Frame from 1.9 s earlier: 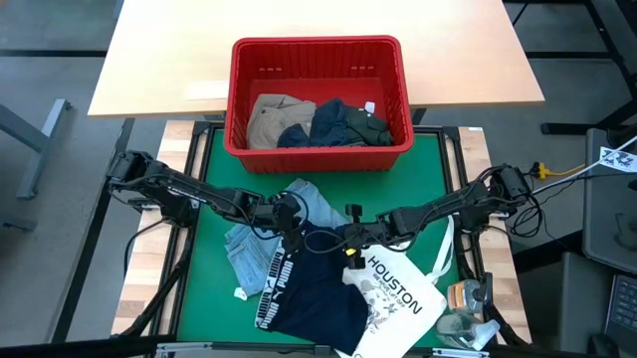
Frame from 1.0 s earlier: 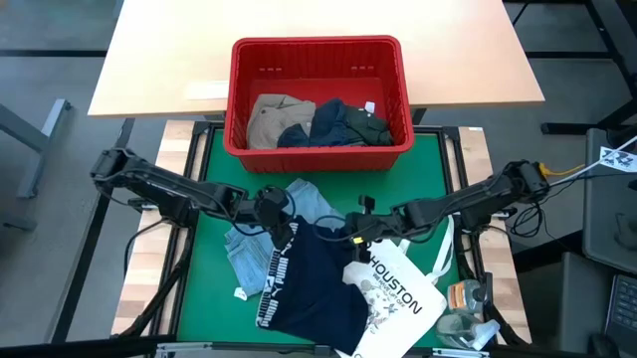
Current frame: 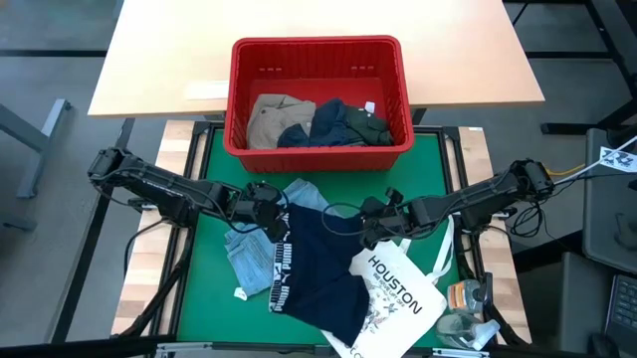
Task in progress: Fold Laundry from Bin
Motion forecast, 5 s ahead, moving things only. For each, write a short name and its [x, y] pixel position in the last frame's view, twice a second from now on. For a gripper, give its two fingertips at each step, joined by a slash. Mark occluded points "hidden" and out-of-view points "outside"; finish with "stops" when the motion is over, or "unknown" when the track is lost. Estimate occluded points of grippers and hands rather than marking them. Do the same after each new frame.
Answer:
robot's right gripper: [365, 212]/[365, 212] [365, 211]/[365, 210] [369, 209]/[369, 209] [371, 199]/[371, 199] [374, 199]/[374, 199] [380, 203]/[385, 197] [396, 199]/[402, 190] [361, 221]/[361, 212] [351, 221]/[352, 213] stops

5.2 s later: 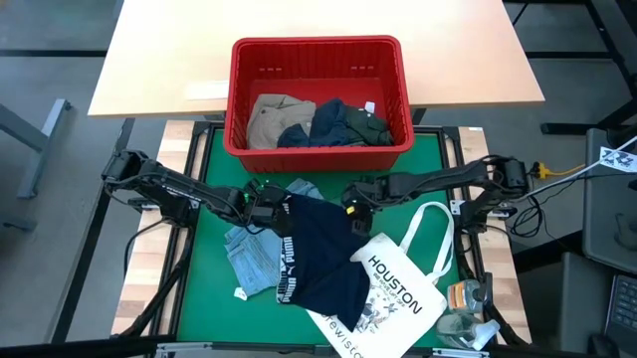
robot's left gripper: [284, 201]/[284, 201] [284, 201]/[284, 201] [284, 201]/[284, 201] [284, 201]/[284, 201] [284, 201]/[284, 201] [284, 197]/[284, 197] [283, 189]/[283, 189] [280, 182]/[283, 186] [285, 188]/[288, 192] [296, 228]/[298, 233] [299, 285]/[299, 291]
robot's right gripper: [352, 207]/[352, 207] [352, 209]/[352, 207] [354, 218]/[356, 209] [359, 221]/[360, 216] [357, 217]/[357, 217] [364, 202]/[365, 202] [366, 188]/[366, 188] [363, 185]/[364, 184] [363, 184]/[367, 178] [370, 202]/[373, 195] [365, 261]/[366, 253]

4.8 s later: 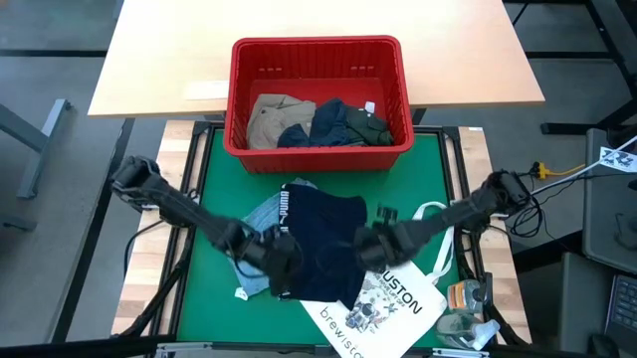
white Houston tote bag: [383, 295] [383, 295] [386, 298] [394, 304] stops
robot's left gripper: [297, 263]/[298, 268] [293, 294]/[294, 300] [282, 290]/[282, 296] [276, 295]/[276, 300] [278, 296]/[278, 302] [286, 292]/[286, 298] stops
robot's right gripper: [369, 238]/[371, 230] [357, 276]/[358, 269] [367, 280]/[368, 273] [380, 288]/[380, 281] [371, 289]/[371, 281] [359, 276]/[361, 269] [351, 272]/[354, 266] [359, 282]/[359, 282] [368, 294]/[368, 294] [369, 293]/[369, 292] [380, 298]/[384, 289]

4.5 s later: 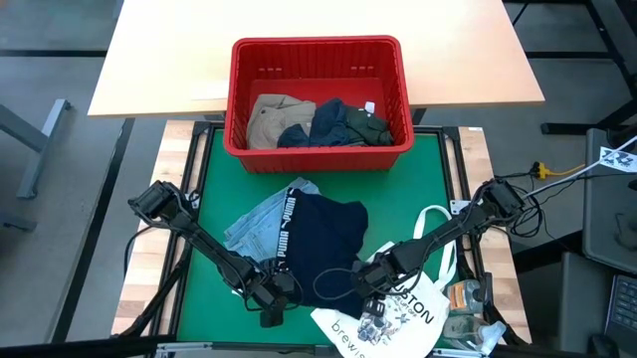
robot's right gripper: [369, 293]/[369, 292] [380, 298]/[384, 289] [363, 293]/[366, 284] [364, 295]/[367, 286] [359, 297]/[362, 288] [356, 304]/[358, 295] [354, 303]/[356, 293] [358, 307]/[362, 299] [350, 303]/[354, 295] [348, 301]/[353, 293] [350, 297]/[351, 296]

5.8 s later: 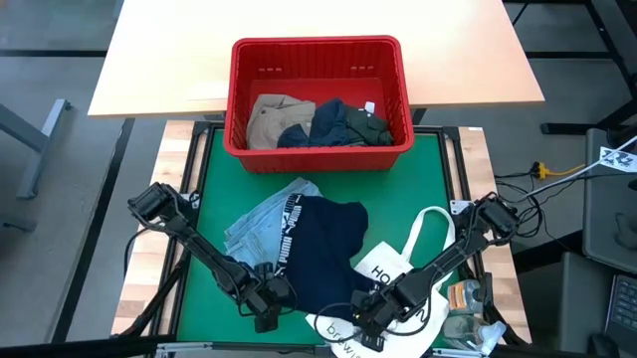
robot's left gripper: [277, 300]/[278, 305] [272, 306]/[272, 311] [270, 310]/[270, 315] [273, 315]/[273, 321] [290, 294]/[289, 300] [286, 226]/[286, 231] [287, 208]/[289, 212] [292, 212]/[295, 216] [298, 207]/[298, 207] [280, 203]/[280, 203] [280, 203]/[283, 208]
robot's right gripper: [363, 322]/[364, 321] [361, 327]/[362, 320] [366, 322]/[368, 312] [378, 281]/[381, 272] [385, 241]/[387, 230] [380, 234]/[382, 225] [372, 219]/[375, 212] [371, 220]/[375, 213] [371, 218]/[375, 211] [369, 223]/[373, 216] [363, 220]/[368, 213]

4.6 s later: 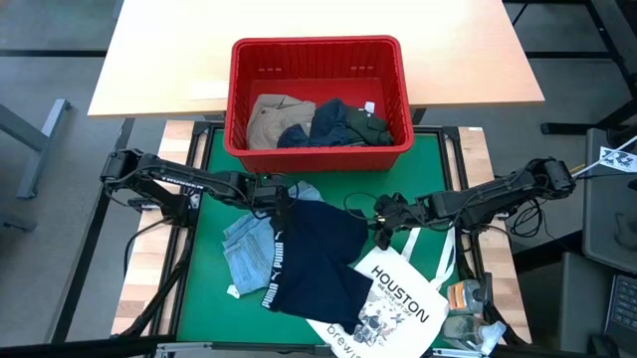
robot's left gripper: [280, 203]/[280, 203] [280, 205]/[284, 211] [285, 207]/[289, 214] [287, 205]/[290, 211] [304, 216]/[307, 223] [305, 226]/[308, 233] [292, 225]/[295, 232] [284, 223]/[287, 230] stops
robot's right gripper: [368, 224]/[372, 218] [362, 218]/[367, 211] [357, 217]/[361, 212] [347, 211]/[347, 211] [331, 201]/[331, 200] [328, 203]/[328, 203] [329, 217]/[329, 212] [334, 228]/[331, 220] [336, 217]/[337, 206] [348, 214]/[351, 203] [340, 242]/[340, 233]

